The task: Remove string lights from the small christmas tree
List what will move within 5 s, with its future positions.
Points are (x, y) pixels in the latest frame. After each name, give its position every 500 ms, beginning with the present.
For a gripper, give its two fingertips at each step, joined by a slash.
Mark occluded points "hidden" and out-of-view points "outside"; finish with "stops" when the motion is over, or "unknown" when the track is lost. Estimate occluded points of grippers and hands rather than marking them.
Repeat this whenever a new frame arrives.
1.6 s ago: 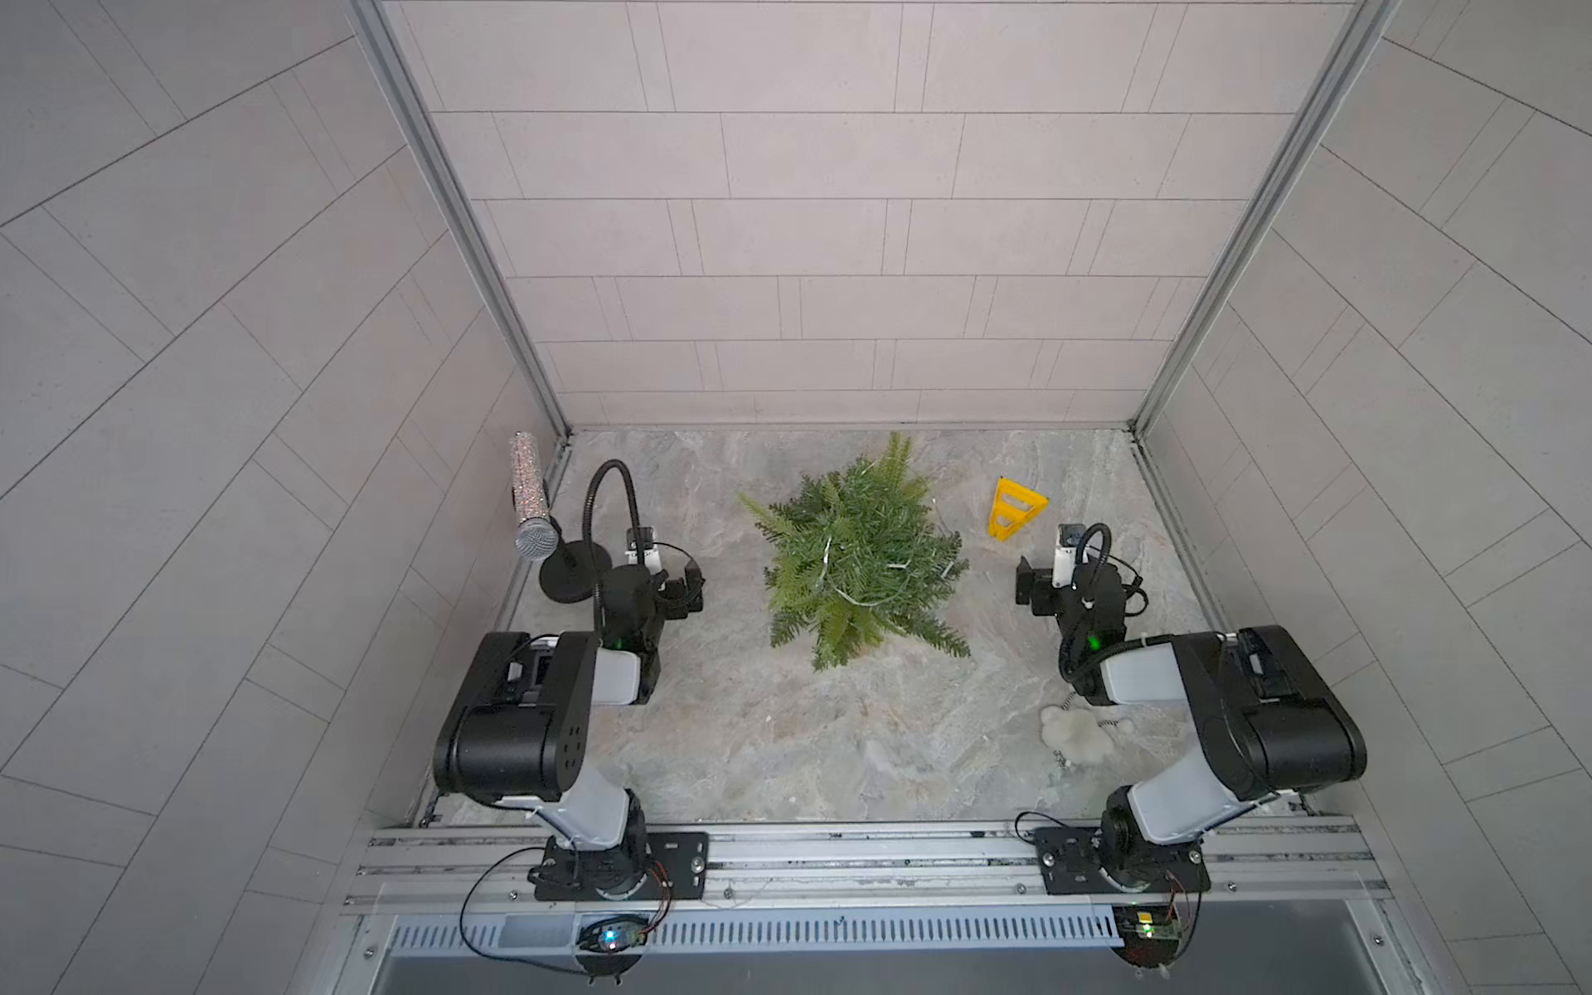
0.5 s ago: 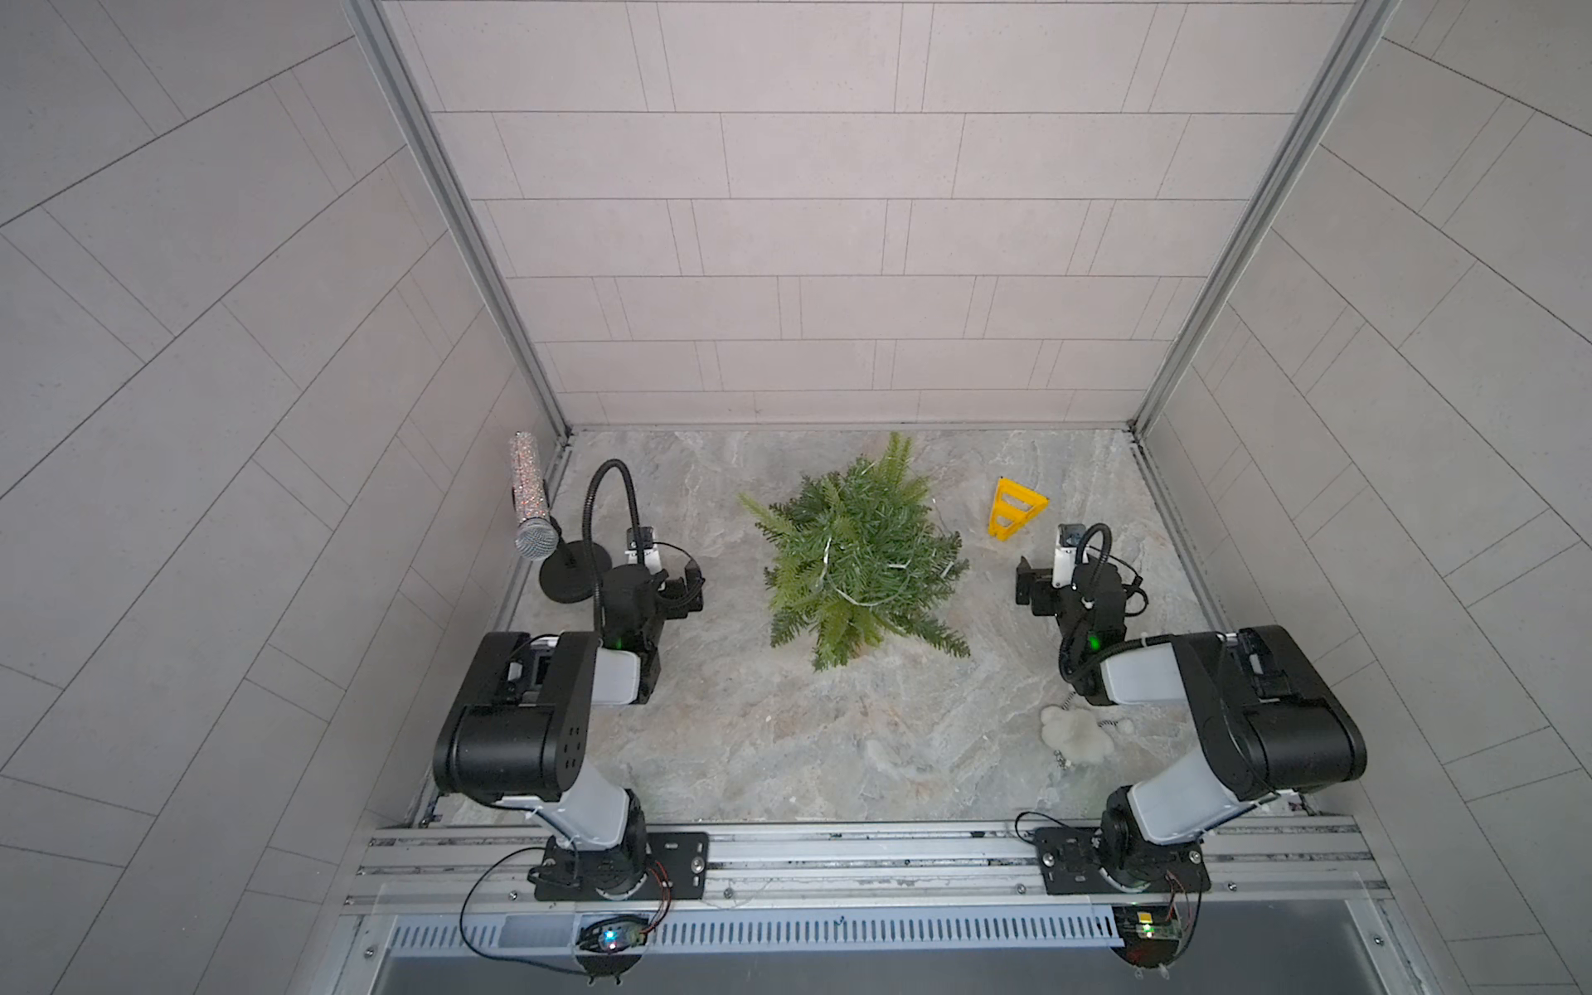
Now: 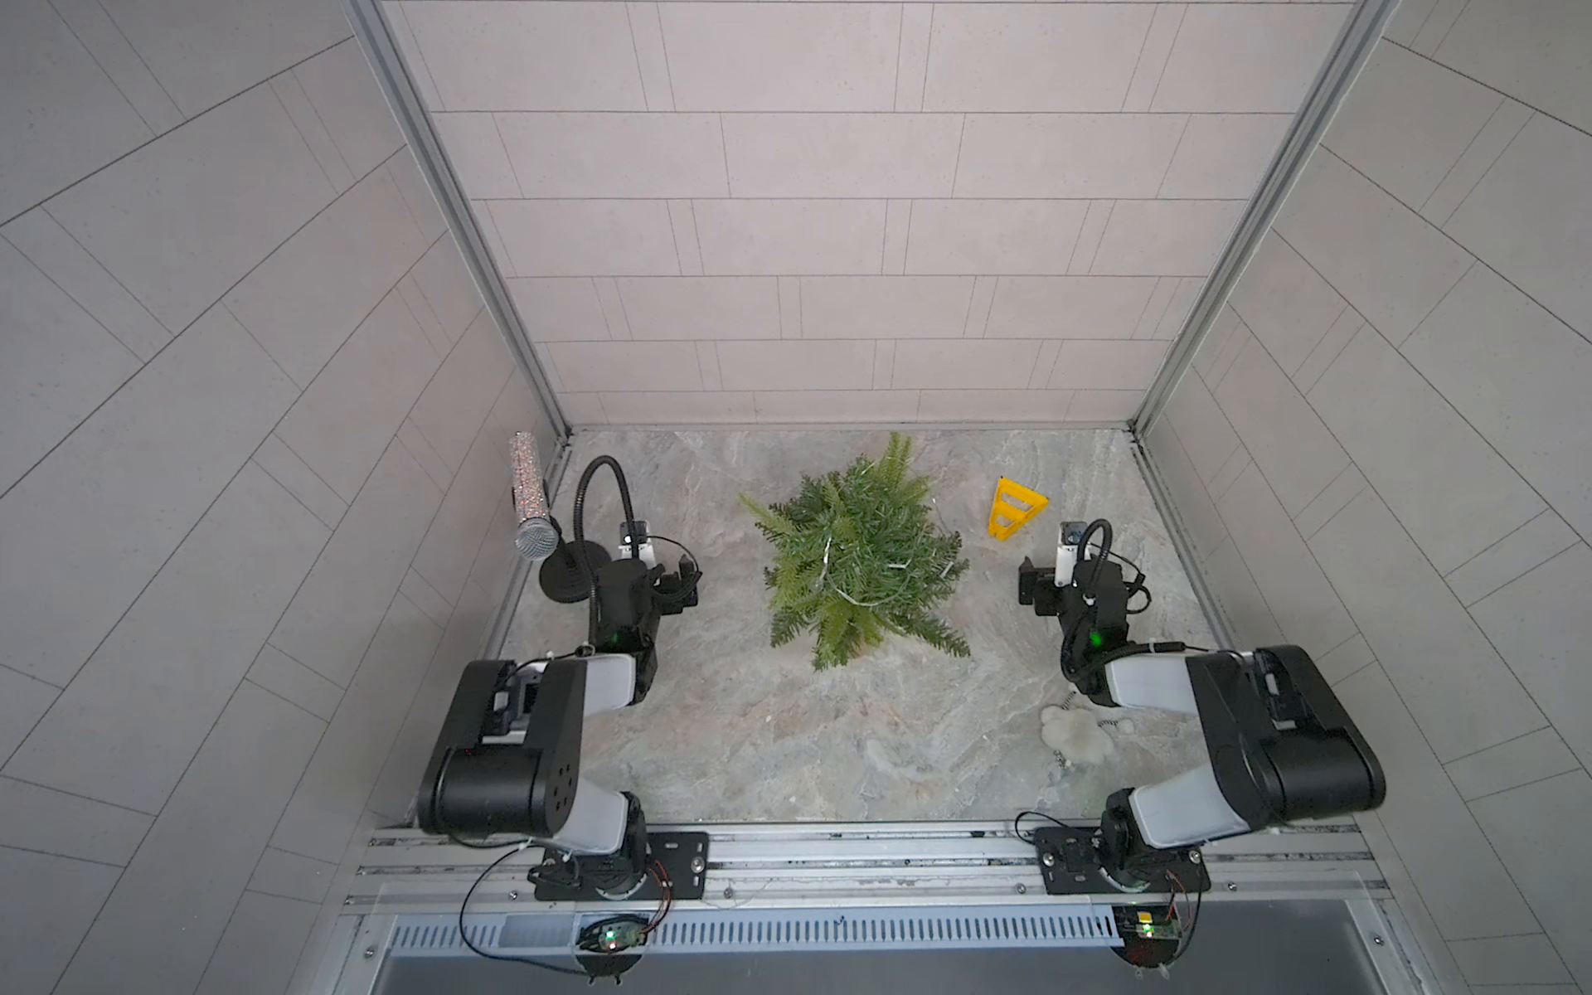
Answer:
clear string lights: (871, 570) (871, 570) (871, 570) (871, 570) (871, 570) (871, 570) (871, 570) (875, 570) (880, 560) (885, 549) (891, 537)
left gripper: (689, 560)/(689, 572) (701, 564)/(716, 585) (714, 567)/(743, 597) (728, 560)/(766, 594) (745, 537)/(783, 567) (747, 532)/(786, 562) stops
right gripper: (1025, 560)/(1025, 575) (1005, 583)/(1005, 596) (985, 606)/(985, 617) (966, 613)/(963, 623) (949, 598)/(940, 608) (951, 585)/(943, 600) (957, 588)/(951, 597) (972, 578)/(969, 585) (979, 533)/(977, 541) (985, 482)/(982, 489) (990, 430)/(988, 438)

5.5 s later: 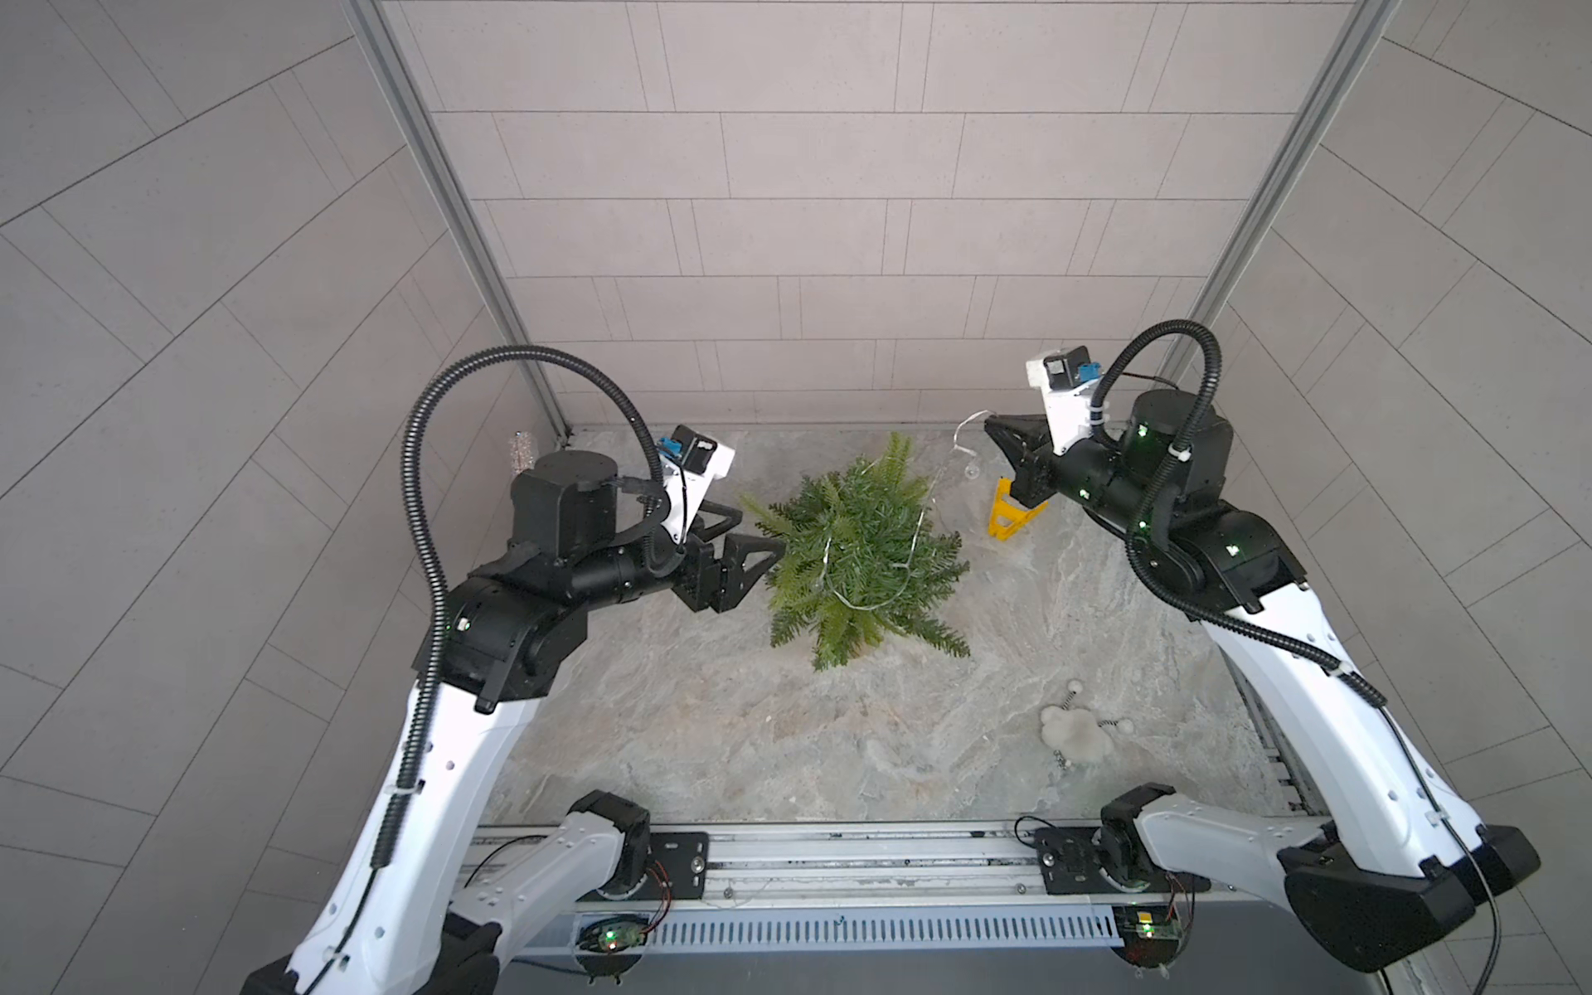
clear string lights: (891, 532) (895, 540) (883, 537) (853, 524) (849, 509) (841, 503) (841, 507) (841, 505) (839, 503) (838, 506) (838, 551)
left gripper: (741, 512)/(786, 545) (749, 522)/(789, 562) (759, 529)/(795, 576) (795, 519)/(824, 574) (821, 523)/(851, 587) (821, 515)/(853, 578) (752, 516)/(809, 587) (814, 541)/(848, 609) (844, 556)/(867, 602) (839, 556)/(849, 568) (806, 527)/(814, 536)
right gripper: (988, 418)/(985, 425) (998, 455)/(995, 465) (963, 451)/(960, 463) (884, 426)/(881, 437) (879, 400)/(877, 412) (851, 396)/(849, 409) (856, 400)/(853, 413) (856, 400)/(853, 413) (852, 399)/(850, 411) (860, 421)/(858, 433) (895, 533)/(892, 545)

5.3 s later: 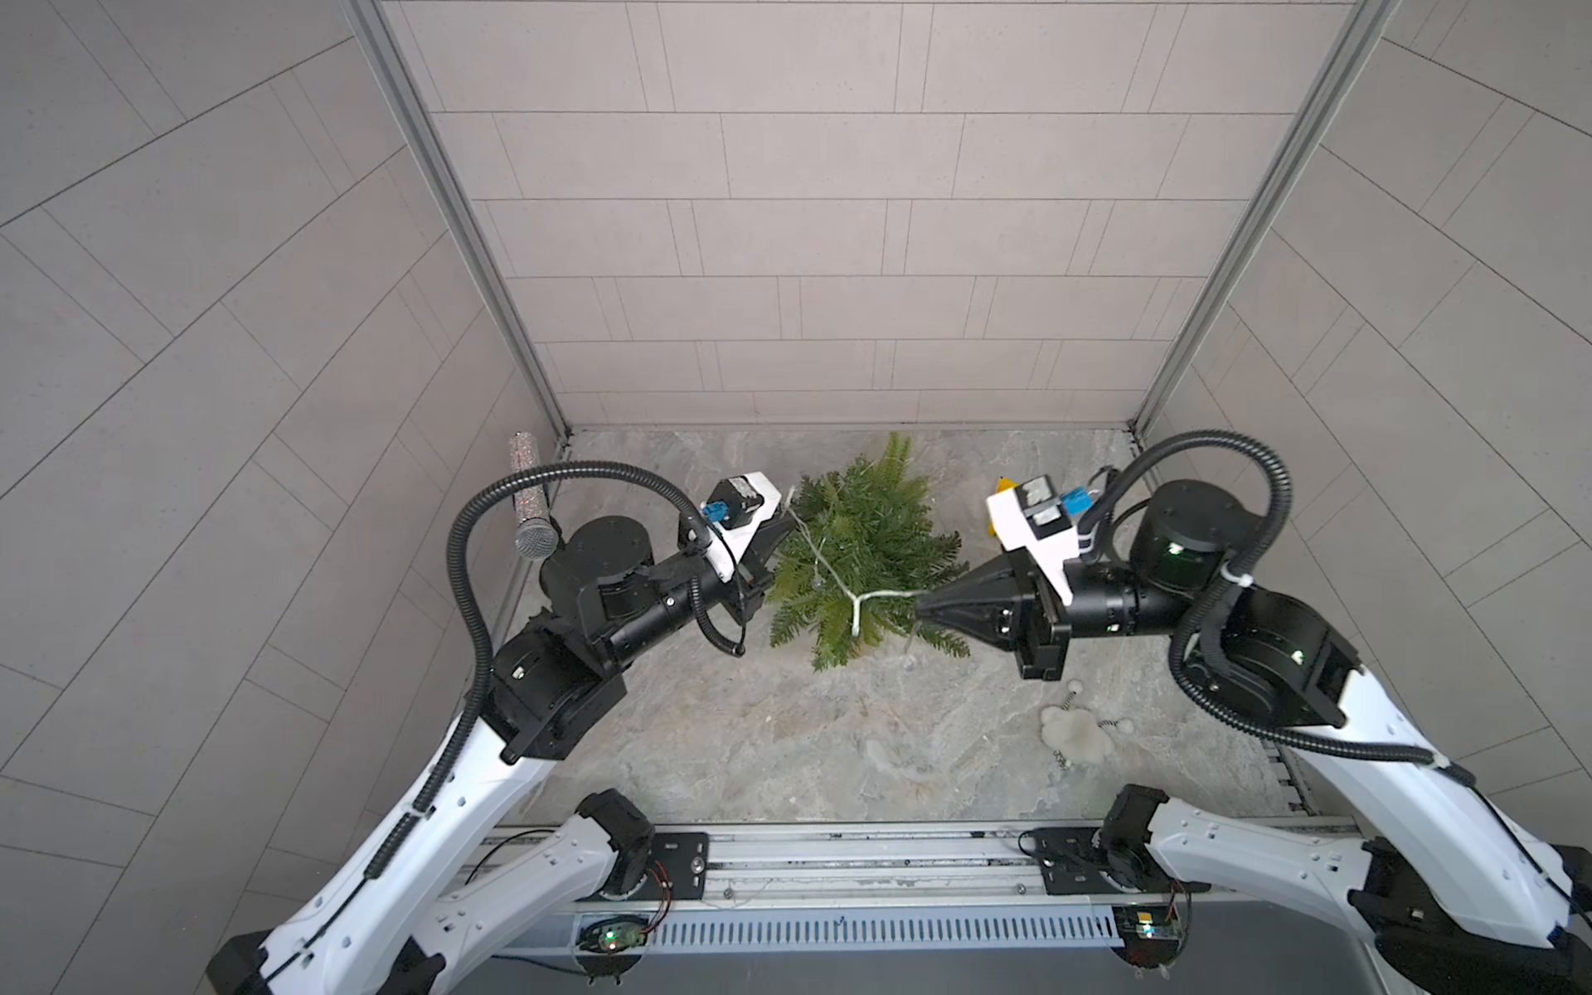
clear string lights: (838, 577) (823, 577) (811, 569) (806, 540) (811, 515) (821, 505) (823, 501) (825, 495) (834, 489) (849, 486) (869, 483)
left gripper: (786, 510)/(793, 517) (783, 504)/(790, 511) (785, 496)/(792, 503) (796, 475)/(801, 483) (803, 440)/(808, 448) (813, 427)/(818, 434) (816, 417)/(821, 425) (816, 417)/(821, 425) (830, 420)/(835, 427) (843, 424)/(848, 431) (857, 433)/(862, 441)
right gripper: (915, 599)/(913, 612) (895, 606)/(886, 637) (889, 587)/(876, 628) (895, 530)/(878, 570) (888, 438)/(868, 490) (833, 434)/(829, 482) (811, 429)/(807, 482) (807, 422)/(807, 452) (825, 398)/(824, 410) (855, 374)/(852, 381) (910, 370)/(908, 378)

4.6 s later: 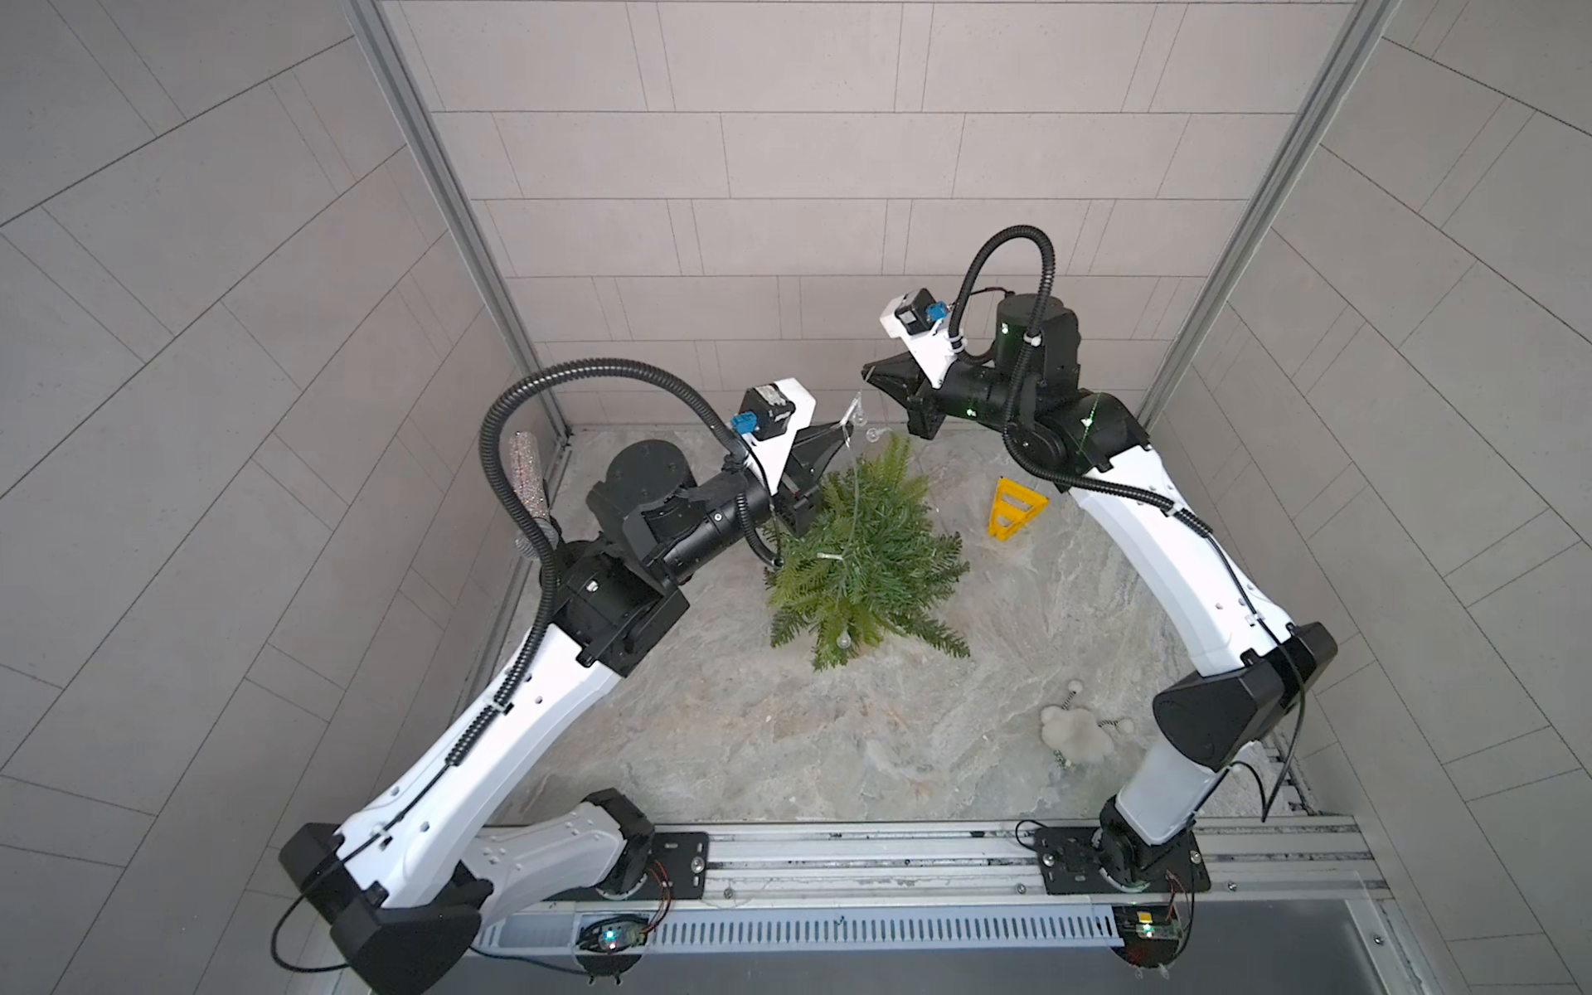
clear string lights: (853, 485) (874, 483) (889, 486) (910, 507) (939, 530) (919, 528) (905, 529) (932, 517) (966, 526) (998, 535) (1019, 549)
left gripper: (846, 425)/(851, 433) (862, 435)/(867, 443) (887, 438)/(891, 446) (941, 478)/(943, 488) (977, 512)/(980, 522) (936, 510)/(938, 521) (904, 521)/(907, 537) (881, 581)/(897, 638) (851, 560)/(878, 619) (820, 532)/(856, 589) (798, 533)/(837, 585)
right gripper: (863, 368)/(861, 376) (924, 371)/(921, 379) (940, 381)/(938, 389) (943, 390)/(941, 400) (952, 416)/(949, 423) (937, 421)/(935, 428) (929, 425)/(927, 432) (952, 412)/(950, 420) (1001, 425)/(997, 433) (1049, 436)/(1044, 443) (1079, 443)/(1074, 451)

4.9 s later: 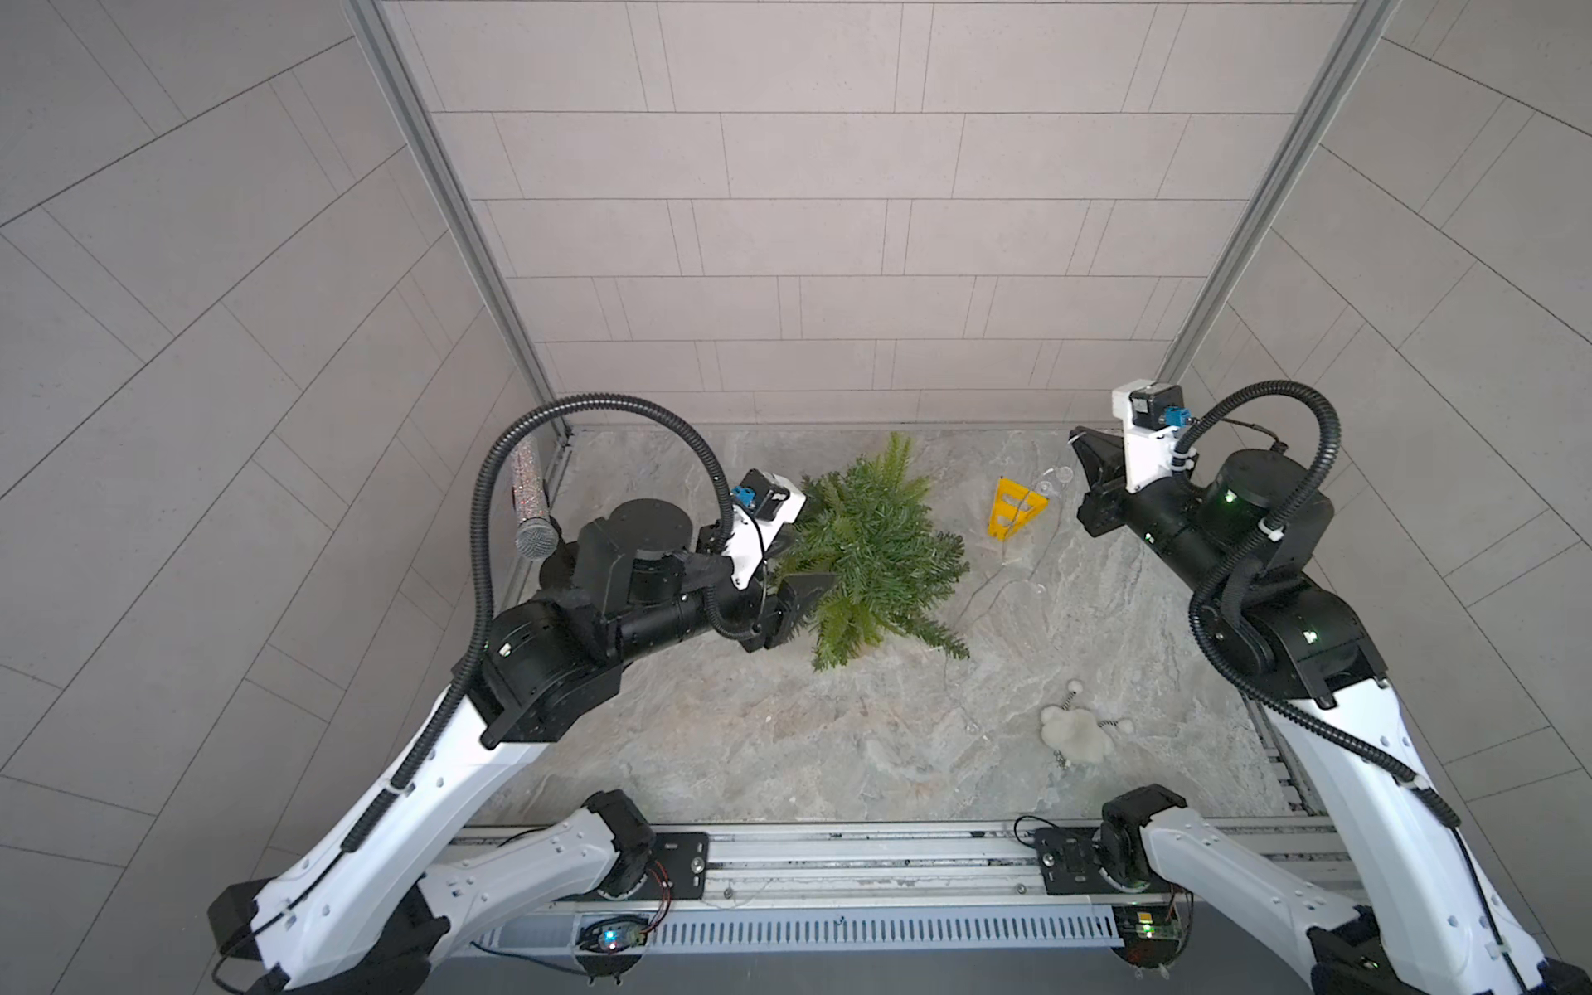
clear string lights: (1015, 537) (1029, 580) (1028, 607) (1001, 640) (985, 648) (979, 641) (961, 641) (934, 649) stops
left gripper: (796, 525)/(836, 580) (803, 557)/(841, 601) (823, 578)/(857, 622) (863, 594)/(886, 641) (936, 591)/(956, 641) (987, 597)/(1002, 635) (973, 610)/(982, 631) (932, 618)/(936, 630) (912, 625)/(915, 632) (927, 619)/(929, 628) (939, 614)/(941, 623)
right gripper: (1075, 430)/(1070, 438) (1091, 478)/(1086, 486) (1083, 510)/(1079, 519) (1047, 543)/(1044, 553) (1020, 559)/(1017, 568) (1009, 559)/(1006, 569) (1004, 580)/(1001, 590) (1000, 619)/(995, 629) (990, 637)/(985, 647) (966, 647)/(974, 669) (951, 652)/(964, 677)

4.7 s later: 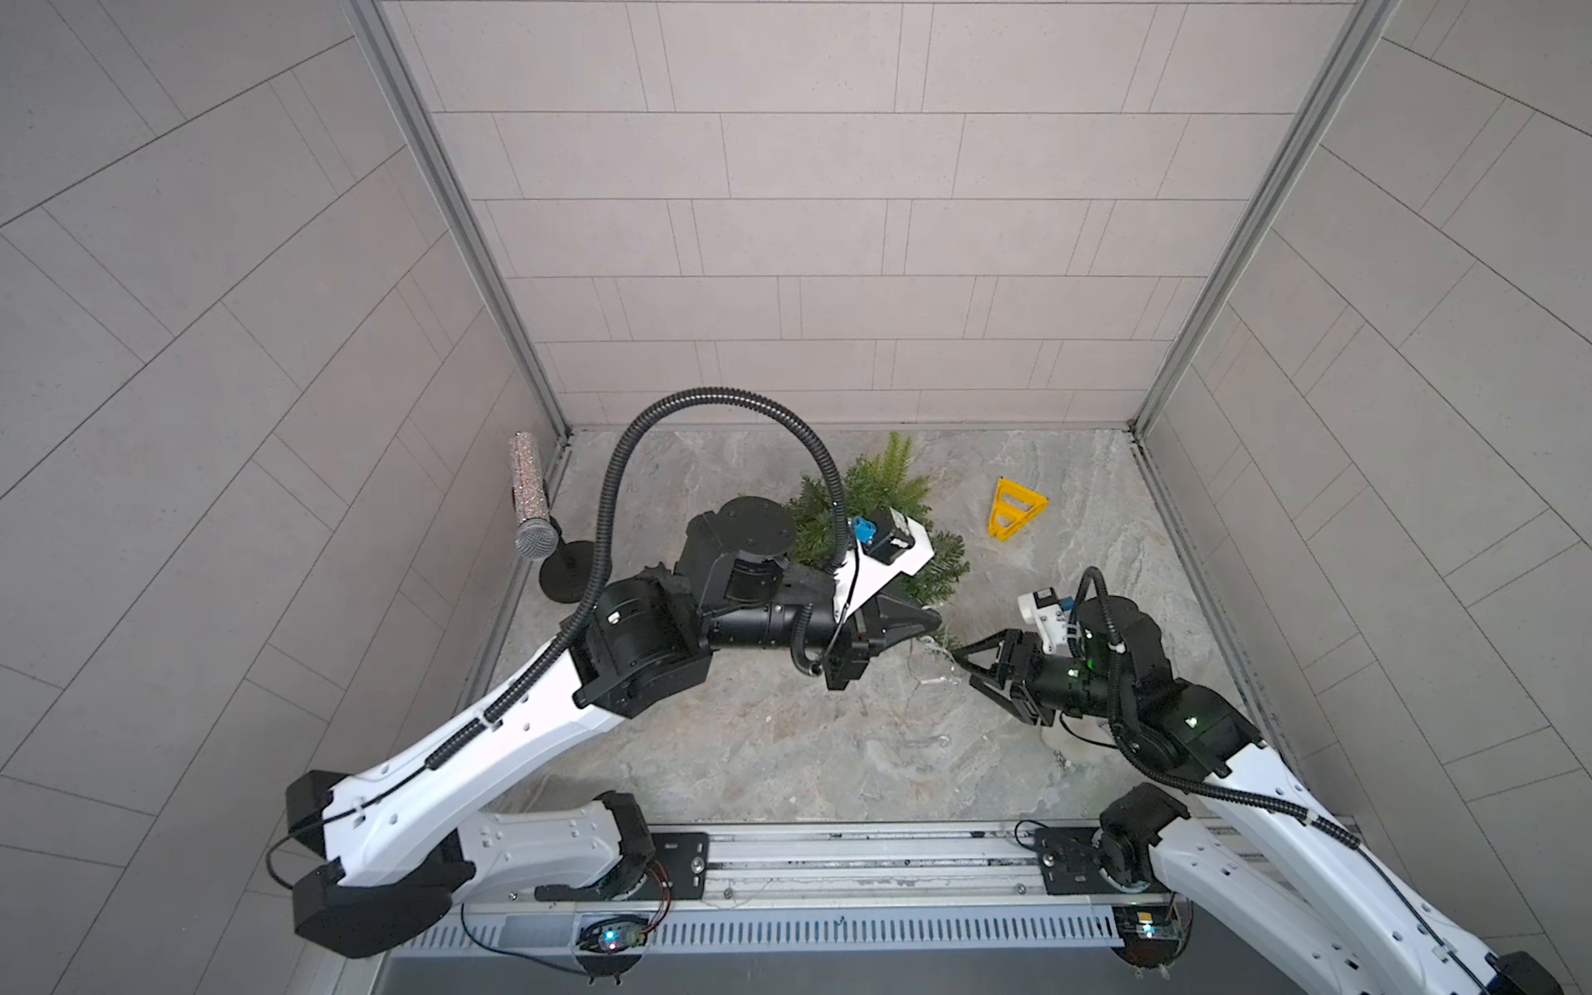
clear string lights: (933, 654) (932, 653) (931, 652) (930, 649) (932, 647) (928, 646) (926, 641) (929, 634) (931, 627) (937, 623) (948, 614)
left gripper: (938, 614)/(940, 624) (940, 613)/(942, 622) (942, 613)/(944, 621) (943, 612)/(945, 619) (942, 612)/(944, 619) (938, 611)/(941, 618) (938, 604)/(941, 612) (943, 592)/(945, 600) stops
right gripper: (953, 652)/(970, 682) (950, 653)/(960, 674) (947, 654)/(949, 666) (948, 642)/(945, 649) (953, 624)/(952, 634) (964, 620)/(963, 632) (993, 615)/(988, 624) (1010, 620)/(998, 636) (998, 627)/(973, 660) (973, 615)/(961, 635) (994, 579)/(987, 589)

